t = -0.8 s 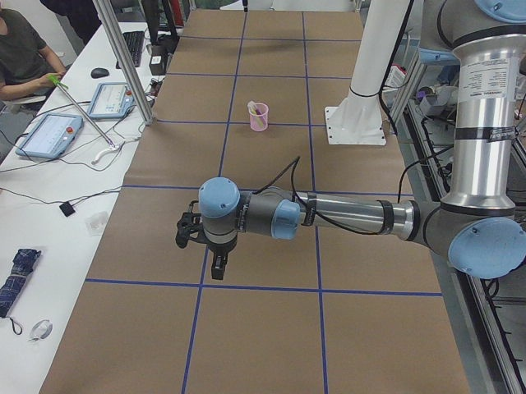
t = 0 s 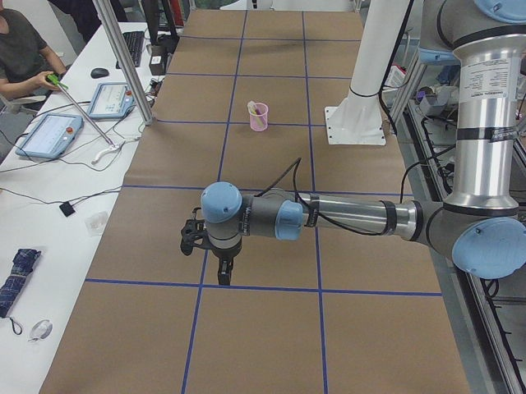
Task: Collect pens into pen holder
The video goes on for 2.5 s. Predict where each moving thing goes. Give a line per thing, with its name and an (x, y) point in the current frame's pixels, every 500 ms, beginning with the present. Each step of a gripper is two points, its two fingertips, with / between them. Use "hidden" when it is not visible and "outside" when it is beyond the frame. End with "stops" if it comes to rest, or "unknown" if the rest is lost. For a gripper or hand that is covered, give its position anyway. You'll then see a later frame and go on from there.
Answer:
robot's left gripper: (227, 279)/(232, 250) (238, 281)/(241, 252) (239, 276)/(241, 247) stops

